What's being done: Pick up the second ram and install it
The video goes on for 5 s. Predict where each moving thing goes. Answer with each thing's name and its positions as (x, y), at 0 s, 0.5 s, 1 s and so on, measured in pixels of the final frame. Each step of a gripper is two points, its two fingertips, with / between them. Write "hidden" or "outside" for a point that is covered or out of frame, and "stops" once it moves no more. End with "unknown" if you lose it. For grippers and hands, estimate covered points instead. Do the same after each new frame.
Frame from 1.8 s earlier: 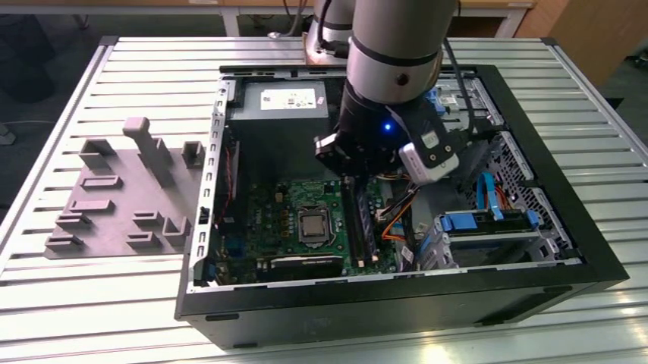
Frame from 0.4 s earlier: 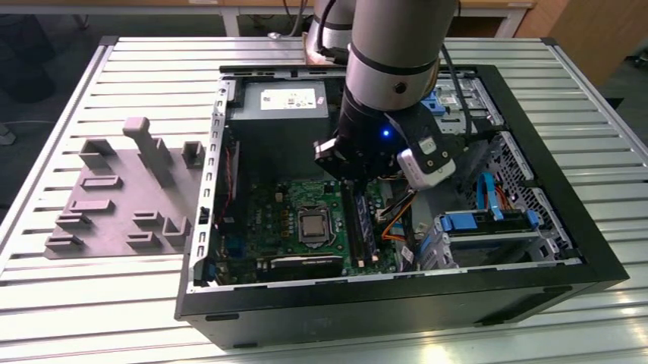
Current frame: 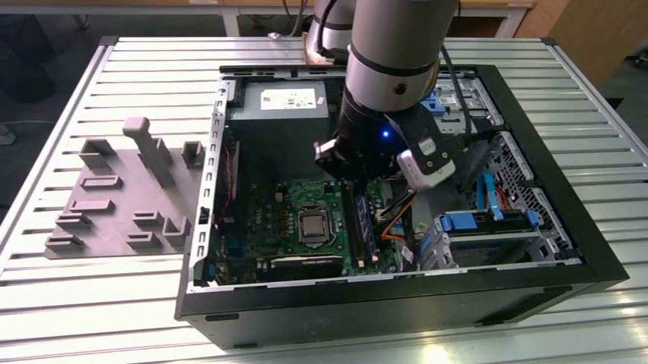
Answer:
gripper: (359, 196)/(356, 196) (358, 199)/(355, 199) (357, 204)/(355, 204) (357, 208)/(354, 208) (356, 209)/(354, 209) stops

